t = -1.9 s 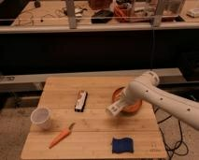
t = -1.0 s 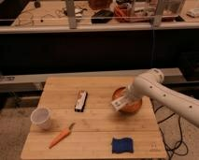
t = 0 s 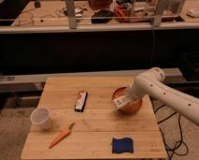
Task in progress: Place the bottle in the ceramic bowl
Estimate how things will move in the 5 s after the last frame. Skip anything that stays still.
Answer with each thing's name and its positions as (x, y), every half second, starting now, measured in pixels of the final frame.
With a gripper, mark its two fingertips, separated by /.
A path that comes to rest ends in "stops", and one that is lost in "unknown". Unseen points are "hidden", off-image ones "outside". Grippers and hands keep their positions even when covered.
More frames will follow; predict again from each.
robot's right gripper: (129, 99)/(129, 98) (131, 100)/(129, 97) (132, 102)/(129, 95) (132, 103)/(129, 95) (133, 104)/(128, 94) (133, 104)/(129, 94) (132, 104)/(128, 95) (133, 103)/(129, 95) (133, 105)/(129, 95) (133, 103)/(129, 96) (133, 104)/(130, 96)

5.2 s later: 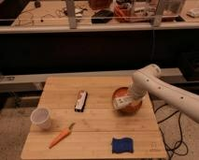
robot's right gripper: (134, 104)/(130, 96) (133, 104)/(130, 97) (133, 105)/(130, 97) (133, 105)/(130, 97) (134, 106)/(130, 97) (134, 107)/(130, 97) (134, 108)/(130, 97) stops

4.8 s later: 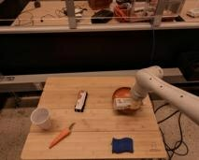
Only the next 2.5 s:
robot's right gripper: (133, 108)/(131, 98) (133, 108)/(132, 99) (133, 109)/(131, 99) (132, 108)/(131, 100) (133, 112)/(130, 96) (133, 113)/(130, 95)

